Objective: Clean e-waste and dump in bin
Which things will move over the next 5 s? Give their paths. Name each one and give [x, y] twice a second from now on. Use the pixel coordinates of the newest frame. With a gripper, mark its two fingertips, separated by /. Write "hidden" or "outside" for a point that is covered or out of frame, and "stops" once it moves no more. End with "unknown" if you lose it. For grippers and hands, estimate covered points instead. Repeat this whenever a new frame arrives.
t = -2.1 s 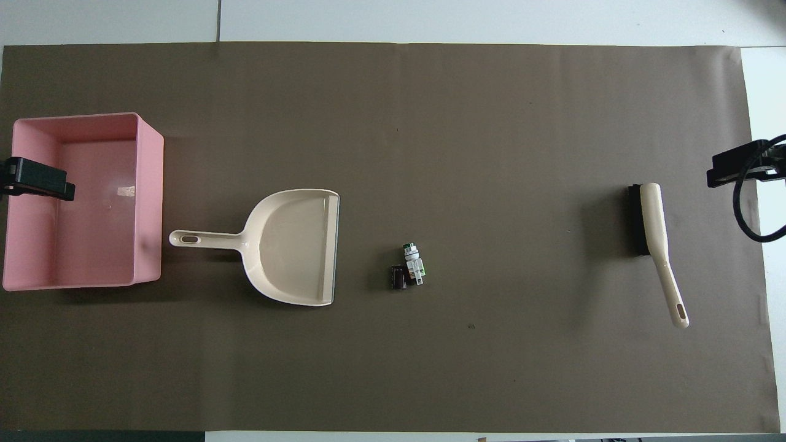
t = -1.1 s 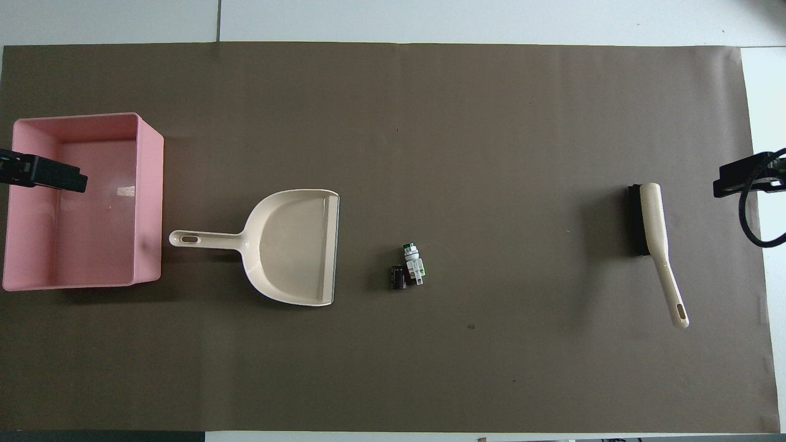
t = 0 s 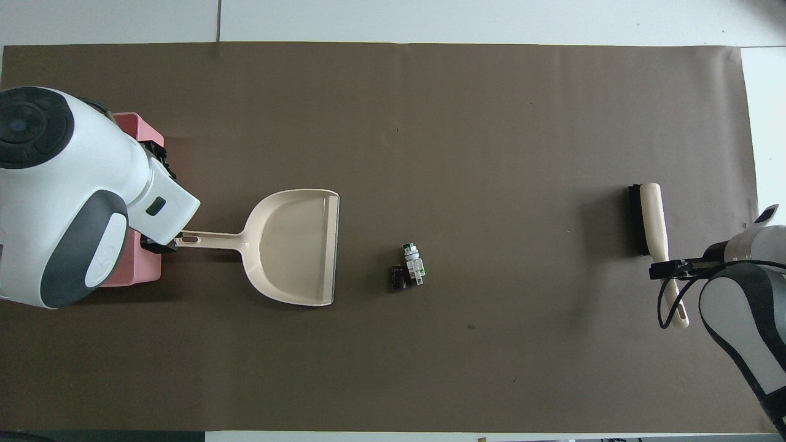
beige dustpan: [273, 246] [273, 246] [273, 246] [274, 236] [274, 227] [294, 250] [308, 263] [309, 266] [309, 270] [310, 270] [308, 262]
beige hand brush: [657, 248] [657, 248] [657, 247] [663, 232] [599, 255] [523, 298] [470, 312] [448, 315] [410, 320] [383, 327] [385, 315]
black capacitor: [398, 277] [398, 277] [398, 277] [398, 277] [398, 277] [398, 277] [398, 277] [398, 277] [378, 280] hidden hidden
white and green switch: [414, 263] [414, 263] [414, 263] [414, 263] [414, 263] [414, 263] [414, 263] [414, 263] [389, 269] hidden hidden
robot's left gripper: [175, 232]/[169, 180] [212, 250]/[209, 204] [224, 259]/[221, 217] [225, 249]/[222, 229] [219, 239]/[217, 223] [239, 257]/[238, 240] [262, 273]/[260, 257] [264, 274]/[263, 257] [263, 278]/[262, 261] [263, 277]/[263, 261] [264, 261]/[265, 245]
robot's right gripper: [701, 271]/[655, 273] [690, 280]/[649, 281] [670, 280]/[657, 279] [677, 267]/[663, 266] [609, 286]/[594, 283] [529, 333]/[514, 331] [477, 343]/[464, 342] [460, 346]/[447, 346] [422, 355]/[409, 357] [390, 360]/[379, 362] [383, 352]/[370, 353]

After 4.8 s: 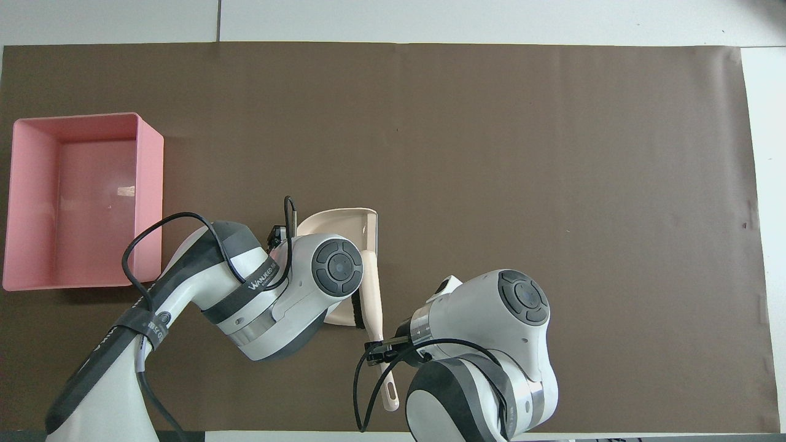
beige dustpan: [312, 268] [303, 252] [281, 238] [258, 230] [199, 209] [91, 200] [20, 194] [0, 195] [0, 200] [0, 185] [14, 191]
beige hand brush: [375, 324] [401, 301] [550, 250] [652, 241] [657, 245] [653, 251] [648, 254] stops
black capacitor: hidden hidden [282, 257] [275, 246] [220, 226] [101, 227] hidden hidden [66, 206] [86, 211] [86, 211]
white and green switch: hidden [340, 265] [318, 252] [297, 243] [241, 223] [135, 217] [44, 214] [6, 217] [90, 213] [130, 198] [130, 198]
robot's left gripper: [265, 269]/[266, 252] [257, 254]/[257, 238] [235, 243]/[235, 226] [211, 233]/[211, 216] [147, 213]/[148, 195] [47, 209]/[46, 189] outside outside outside outside outside
robot's right gripper: [384, 357]/[373, 359] [414, 334]/[401, 334] [563, 286]/[549, 286] [667, 276]/[653, 276] [675, 279]/[662, 280] [667, 283]/[654, 284] [666, 285]/[652, 285] [676, 281]/[643, 283] [665, 230]/[614, 233] [749, 180]/[681, 178] outside/[738, 181]

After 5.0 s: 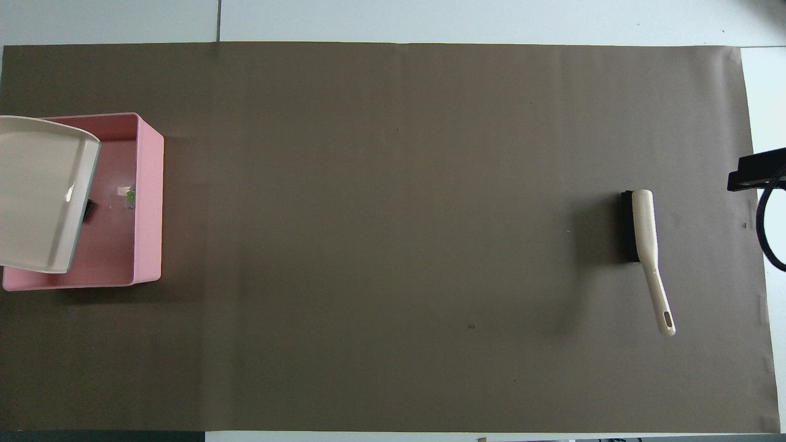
beige dustpan: [15, 192] [141, 211] [223, 235] [256, 243] [273, 246] stops
robot's left gripper: outside [64, 200]/[69, 179] [178, 234]/[181, 215] [212, 243]/[213, 226] [228, 246]/[229, 230] [229, 247]/[230, 231] [203, 256]/[199, 217] [158, 251]/[125, 214] [93, 221]/[37, 207] [12, 201]/outside [16, 201]/outside
robot's right gripper: outside/[736, 181] outside/[714, 197] outside/[719, 201] stops

